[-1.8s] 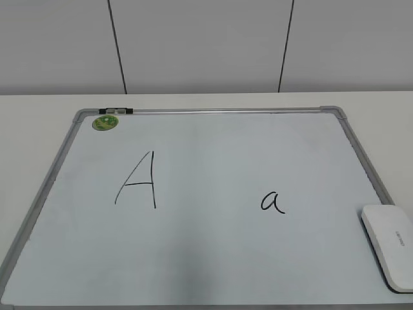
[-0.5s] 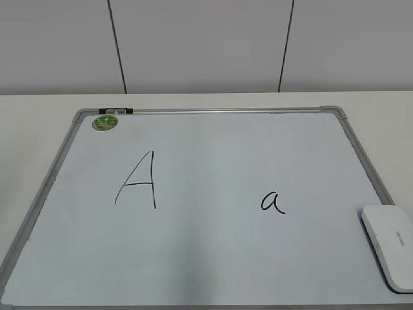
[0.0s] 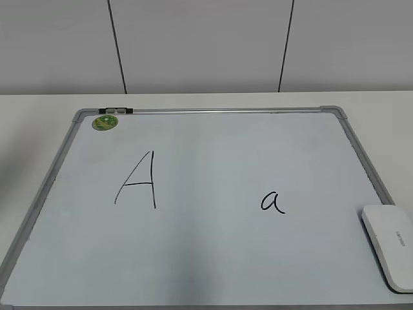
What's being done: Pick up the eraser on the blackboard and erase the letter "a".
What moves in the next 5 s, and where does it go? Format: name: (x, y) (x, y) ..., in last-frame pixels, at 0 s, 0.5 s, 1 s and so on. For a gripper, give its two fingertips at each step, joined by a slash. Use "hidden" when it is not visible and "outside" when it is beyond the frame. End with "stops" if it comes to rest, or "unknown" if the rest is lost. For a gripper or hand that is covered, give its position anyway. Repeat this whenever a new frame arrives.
robot's left gripper: outside (20, 132)/(37, 132) (41, 135)/(56, 135) (51, 152)/(66, 152) (56, 165)/(70, 164) (61, 168)/(71, 168) (65, 168)/(67, 168) stops
robot's right gripper: outside outside outside outside outside outside outside outside outside (408, 229)/outside (383, 242)/outside

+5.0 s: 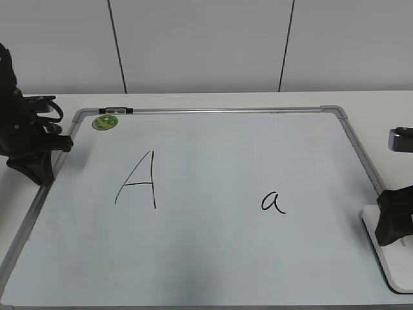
white board eraser: (395, 247) (395, 247) (391, 233) (387, 219) (367, 200) (331, 182) (308, 194) (276, 205) (265, 209) (292, 191) (317, 151)
robot's right gripper: (383, 242)/outside (373, 248)/outside (375, 251)/(411, 251) (373, 247)/(408, 248) (341, 192)/(375, 191) (301, 182)/(332, 177) (286, 196)/(315, 192) (252, 207)/(279, 198) (241, 214)/(269, 203) (274, 190)/(303, 184) (293, 155)/(323, 150)

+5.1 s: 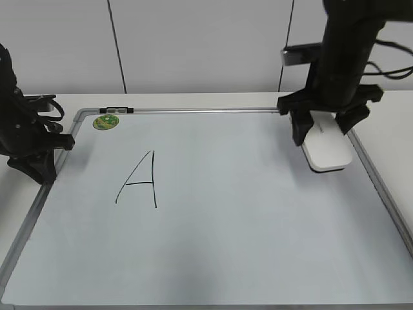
white board eraser: (322, 140) (393, 157) (391, 166) (379, 174) (375, 180) (370, 175) (368, 181) stops
robot's left gripper: (67, 168)/(73, 168) (67, 168)/(73, 168) (67, 168)/(73, 167) (67, 168)/(73, 167) (67, 168)/(73, 168) (67, 168)/(73, 168) (67, 168)/(73, 168) (67, 167)/(73, 167) (41, 143)/(80, 142) (31, 128)/(62, 127) outside/(26, 72)
robot's right gripper: (304, 134)/(337, 130) (381, 149)/outside (358, 174)/(392, 174) (358, 174)/(391, 176) (354, 181)/(386, 182) (350, 177)/(382, 177) (349, 185)/(380, 185) (342, 171)/(380, 171) (347, 145)/(387, 145) (375, 106)/(412, 107) outside

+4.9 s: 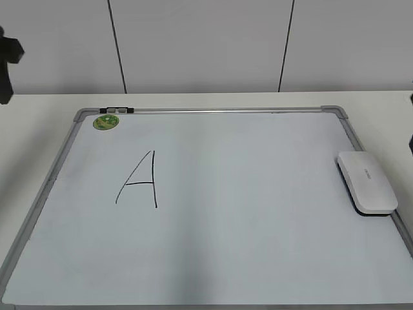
robot's left gripper: (4, 75)/(32, 77) outside outside stops

